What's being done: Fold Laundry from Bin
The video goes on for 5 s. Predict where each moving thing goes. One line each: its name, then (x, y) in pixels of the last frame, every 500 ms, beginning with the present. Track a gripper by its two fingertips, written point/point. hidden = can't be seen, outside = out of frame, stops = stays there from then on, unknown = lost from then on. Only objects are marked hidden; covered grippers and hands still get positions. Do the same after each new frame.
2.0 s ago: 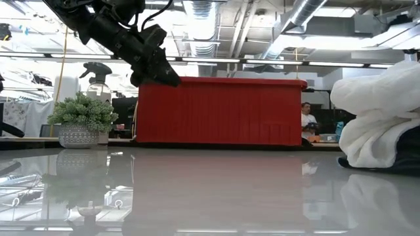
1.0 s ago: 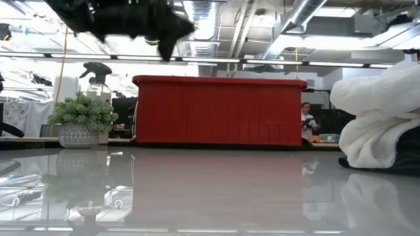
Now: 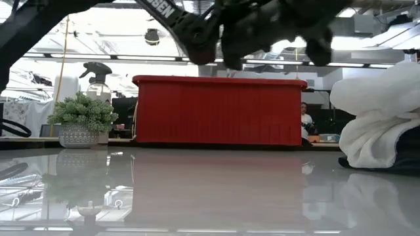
robot's left gripper: outside outside outside outside outside outside outside outside outside (325, 4)/(325, 4) (323, 12)/(323, 12)

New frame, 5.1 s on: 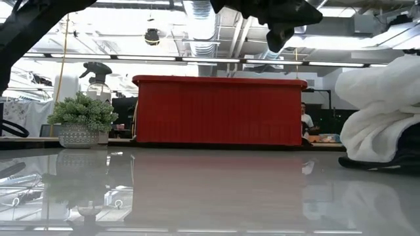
robot's left gripper: (323, 11)/(323, 11) outside (283, 7)/(283, 7) (246, 1)/(247, 0) (200, 16)/(203, 10) (177, 29)/(181, 25) (160, 34)/(166, 33) (163, 46)/(169, 45) (166, 51)/(172, 49) stops
robot's right gripper: outside outside outside outside/(415, 4) outside (239, 26)/(246, 35) (216, 78)/(223, 82) (247, 111)/(255, 113) (254, 126)/(259, 128) (272, 144)/(273, 144) (263, 120)/(264, 120)

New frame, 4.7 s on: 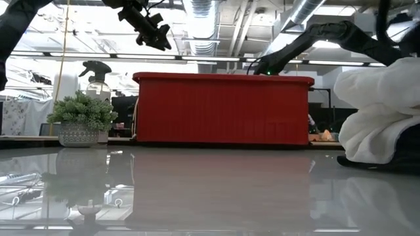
white towel: hidden hidden hidden (209, 41) (201, 66) (192, 97) (157, 118) (139, 152) stops
robot's left gripper: (166, 50)/(172, 49) (170, 49)/(175, 46) (173, 47)/(177, 44) (181, 43)/(184, 38) (200, 7)/outside outside outside (154, 0)/outside (128, 103)/(136, 93) (121, 115)/(130, 106) (121, 138)/(130, 131)
robot's right gripper: (273, 143)/(274, 143) (261, 105)/(261, 105) (247, 69)/(247, 69) (224, 4)/(224, 4) outside (193, 9)/(193, 9) (159, 63)/(158, 69) (210, 40)/(209, 44) (177, 60)/(176, 63) (156, 113)/(154, 119) (156, 129)/(154, 134)

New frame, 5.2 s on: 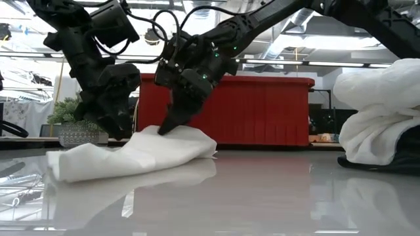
white towel: (139, 153) (152, 150) (188, 141) (187, 140) (187, 138) (205, 138) (236, 139) (250, 139) (254, 140) (255, 145) (237, 158)
robot's left gripper: (121, 139)/(129, 133) (121, 147)/(129, 142) (123, 161)/(130, 159) (122, 161)/(129, 160) (119, 162)/(127, 161) (111, 164)/(117, 164) (100, 166)/(103, 167) (154, 142)/(158, 137) (182, 166)/(185, 164) (167, 184)/(168, 184) (165, 186)/(165, 185)
robot's right gripper: (157, 135)/(155, 140) (165, 133)/(165, 133) (182, 114)/(182, 116) (202, 113)/(201, 114) (247, 94)/(243, 98) (297, 122)/(293, 127) (321, 93)/(316, 99) (292, 83)/(289, 89) (283, 84)/(279, 89) (322, 87)/(315, 93) (262, 100)/(261, 106)

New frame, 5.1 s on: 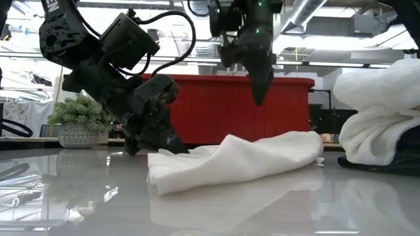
white towel: (233, 161) (233, 161) (219, 161) (205, 161) (209, 113) (204, 89) (197, 108) (175, 133) (150, 144) stops
robot's left gripper: (165, 186)/(165, 185) (165, 185)/(165, 185) (165, 185)/(165, 185) (152, 171)/(152, 171) (145, 110)/(145, 109) (134, 81)/(134, 81) (129, 85)/(129, 85) (115, 107)/(115, 107) (94, 133)/(95, 133) (98, 131)/(100, 130) (108, 123)/(105, 114)
robot's right gripper: (258, 103)/(260, 108) (270, 141)/(272, 146) (272, 163)/(273, 165) (262, 151)/(262, 151) (254, 77)/(254, 77) (233, 14)/(233, 14) (244, 61)/(244, 61) (231, 121)/(232, 121) (229, 99)/(231, 104) (216, 69)/(215, 76) (213, 86)/(212, 93)

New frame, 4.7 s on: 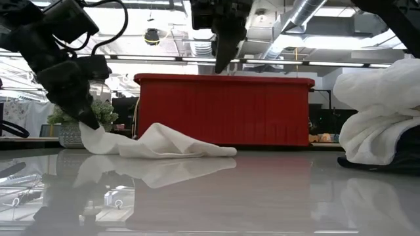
white towel: (152, 144) (150, 145) (150, 145) (150, 145) (148, 145) (147, 145) (147, 145) (150, 143) (120, 137) (105, 132) (119, 160)
robot's left gripper: (99, 131)/(97, 128) (113, 110)/(108, 101) (124, 88)/(115, 84) (131, 85)/(124, 89) (125, 92)/(115, 89) (132, 125)/(111, 137) (146, 151)/(134, 164) (131, 149)/(131, 149) (96, 92)/(96, 92) (53, 76)/(52, 76) outside
robot's right gripper: (219, 68)/(217, 75) (215, 111)/(212, 117) (215, 125)/(209, 128) (228, 156)/(218, 153) (216, 153)/(216, 153) (214, 152)/(214, 152) (214, 153)/(214, 153) (216, 146)/(216, 146) (227, 147)/(226, 147) (240, 149)/(239, 149) (241, 149)/(241, 149)

